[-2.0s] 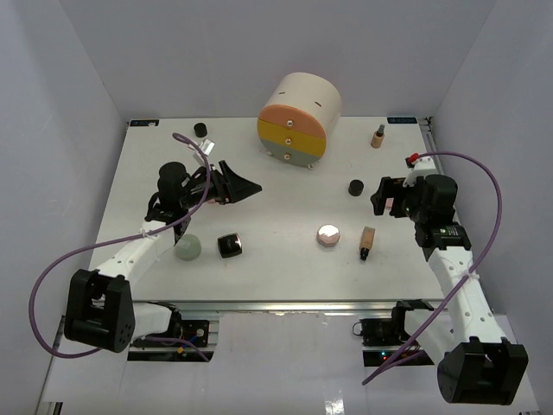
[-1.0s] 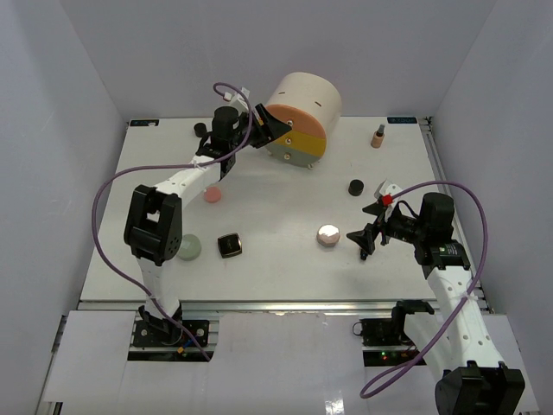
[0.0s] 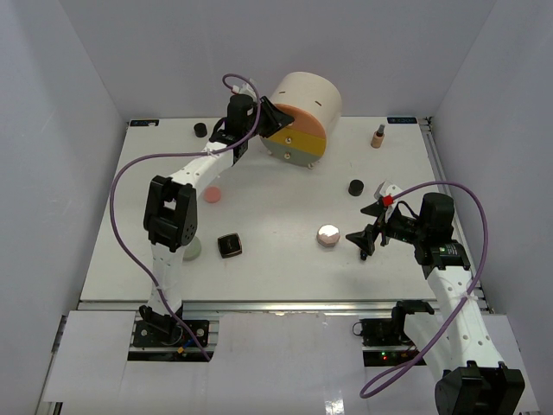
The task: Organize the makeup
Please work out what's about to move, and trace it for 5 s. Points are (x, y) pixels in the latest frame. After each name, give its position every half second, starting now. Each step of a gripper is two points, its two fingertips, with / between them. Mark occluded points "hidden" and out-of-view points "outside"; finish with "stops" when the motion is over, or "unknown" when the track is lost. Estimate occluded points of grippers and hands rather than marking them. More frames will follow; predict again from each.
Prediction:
orange drawer: (292, 120) (289, 129) (286, 134) stops
small black jar: (356, 188) (356, 188) (356, 188) (356, 188) (356, 188) (357, 187) (351, 180) (311, 127) (300, 129) (291, 132) (288, 134)
robot's left gripper: (287, 122)/(291, 119) (278, 140)/(282, 137) (272, 149)/(289, 140) (265, 146)/(284, 139) (228, 159)/(250, 161) (214, 163)/(239, 168) (213, 163)/(239, 168) (213, 165)/(238, 169) (212, 167)/(237, 171) (212, 167)/(237, 171) (207, 168)/(231, 167)
robot's right gripper: (346, 234)/(360, 211) (346, 235)/(360, 211) (346, 234)/(361, 210) (354, 204)/(374, 192) (346, 184)/(369, 178) (348, 189)/(367, 186) (352, 183)/(364, 179) (302, 124)/(313, 110) (289, 130)/(300, 119) (289, 128)/(303, 114) (294, 138)/(313, 118)

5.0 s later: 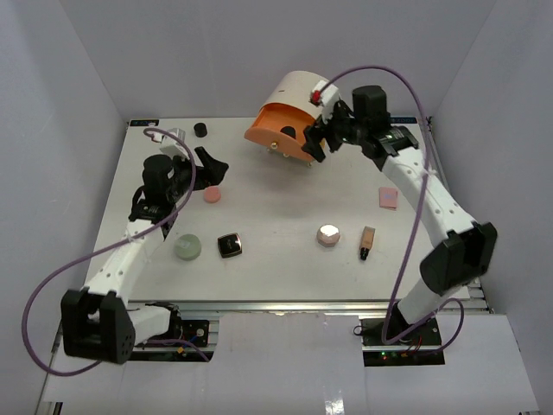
small black jar: (200, 130) (200, 130) (200, 130) (200, 130) (200, 130) (204, 129) (238, 104) (269, 111) (279, 119) (275, 127) (272, 133)
robot's left gripper: (204, 168)/(226, 164) (194, 161)/(214, 150) (191, 140)/(211, 134) (191, 132)/(209, 128) (193, 127)/(205, 124) (199, 136)/(211, 132) (230, 98)/(244, 97) (267, 105)/(280, 105) (266, 110)/(285, 111) (263, 106)/(284, 107) (236, 138)/(236, 138)
robot's right gripper: (302, 148)/(320, 126) (341, 222)/(352, 195) (341, 219)/(351, 193) (342, 216)/(351, 192) (343, 216)/(352, 193) (344, 216)/(353, 191) (345, 216)/(355, 190) (348, 216)/(358, 191) (348, 216)/(358, 191) (349, 215)/(359, 190) (319, 199)/(319, 193)

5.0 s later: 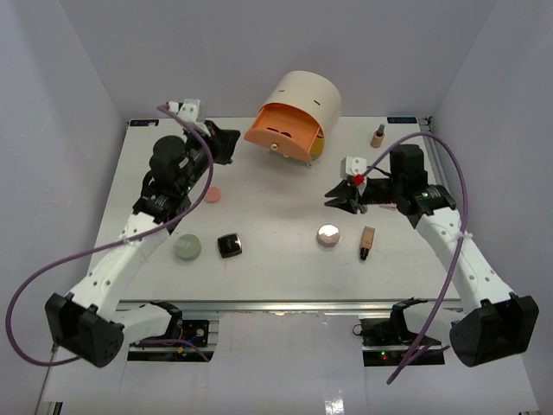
orange drawer: (284, 133) (284, 133) (285, 131) (292, 119) (292, 119) (292, 119) (292, 119) (293, 118) (291, 119) stops
yellow drawer: (291, 137) (291, 137) (291, 137) (291, 137) (291, 137) (291, 137) (291, 137) (292, 136) (289, 141) (283, 148) (282, 149)
robot's left gripper: (239, 132)/(239, 132) (216, 189)/(220, 189) (208, 184)/(214, 184) (208, 184)/(216, 185) (215, 187)/(232, 190) (258, 184)/(270, 181) (277, 151)/(288, 145) (286, 138)/(291, 134) (281, 149)/(285, 147) (275, 161)/(279, 159) (267, 161)/(283, 155)
robot's right gripper: (323, 203)/(324, 196) (257, 190)/(258, 184) (266, 167)/(276, 147) (281, 148)/(295, 123) (281, 150)/(295, 124) (332, 195)/(340, 176) (351, 201)/(358, 187) (351, 202)/(358, 187) (352, 202)/(358, 186) (352, 202)/(359, 185) (349, 206)/(360, 184)

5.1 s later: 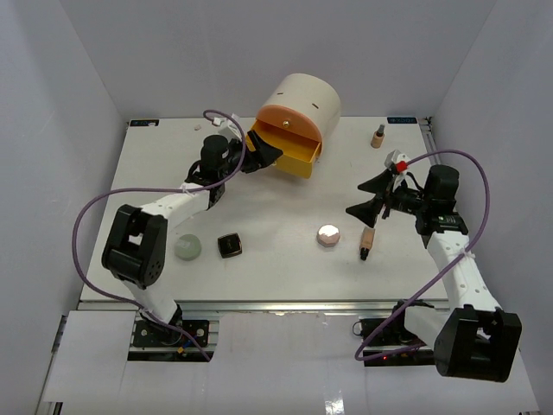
shiny rose-gold compact: (328, 235) (328, 235) (328, 235) (327, 234) (319, 212) (297, 140) (293, 148) (287, 153) stops
robot's left gripper: (264, 156)/(281, 151) (216, 168)/(241, 175) (205, 185)/(232, 191) (205, 185)/(231, 191) (204, 186)/(231, 191) (203, 186)/(230, 191) (203, 186)/(230, 192) (210, 192)/(235, 195) (209, 192)/(232, 188) (198, 194)/(222, 190) (201, 198)/(220, 195)
robot's right gripper: (345, 208)/(357, 187) (317, 233)/(332, 215) (321, 243)/(340, 226) (323, 241)/(335, 226) (309, 219)/(317, 200) (286, 138)/(301, 121) (292, 153)/(312, 134) (299, 177)/(313, 149) (321, 233)/(323, 206) (322, 230)/(325, 202) (323, 229)/(326, 201)

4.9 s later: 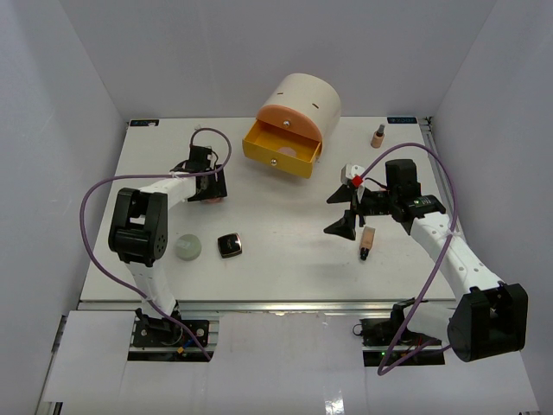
round pink puff: (213, 195) (213, 194) hidden hidden hidden (264, 147) (264, 147) (264, 147) (264, 147) hidden (264, 147)
black square compact: (229, 246) (229, 246) (229, 246) (229, 246) (229, 246) (229, 246) (229, 246) (231, 245) (242, 242) (278, 160) (295, 145)
robot's left gripper: (200, 198)/(221, 195) (204, 195)/(220, 193) (233, 140)/(251, 139) (254, 135)/(274, 133) (245, 136)/(270, 136) (190, 183)/(219, 184) (160, 190)/(191, 185) (159, 191)/(190, 186) (158, 192)/(188, 186) (160, 192)/(191, 186) (162, 192)/(193, 186)
robot's right gripper: (323, 229)/(326, 202) (324, 228)/(327, 201) (325, 227)/(329, 200) (327, 226)/(331, 199) (321, 232)/(323, 204) (267, 259)/(253, 233) (227, 258)/(220, 234) (228, 256)/(223, 232) (240, 254)/(236, 234) (271, 159)/(280, 137) (291, 142)/(304, 123)

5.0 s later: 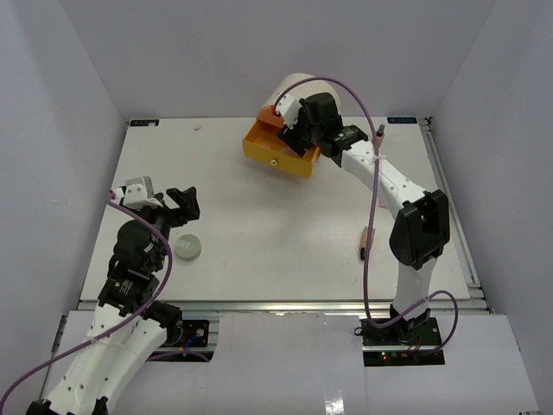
round pale green puff: (188, 247) (188, 247) (188, 247) (188, 247) (188, 247) (189, 247) (208, 213) (259, 142) (270, 138) (283, 136) (284, 136)
robot's left gripper: (162, 192)/(193, 186) (167, 192)/(197, 187) (186, 216)/(212, 206) (177, 246)/(199, 227) (176, 256)/(197, 238) (180, 259)/(199, 241) (199, 219)/(218, 203) (255, 132)/(277, 127) (257, 135)/(281, 131) (248, 134)/(274, 131) (210, 179)/(237, 182)
robot's right gripper: (291, 142)/(304, 123) (286, 149)/(301, 126) (299, 223)/(304, 196) (308, 220)/(315, 195) (308, 222)/(314, 197) (308, 222)/(314, 197) (311, 220)/(317, 195) (320, 214)/(328, 191) (323, 212)/(331, 189) (329, 202)/(342, 182) (340, 189)/(360, 174)

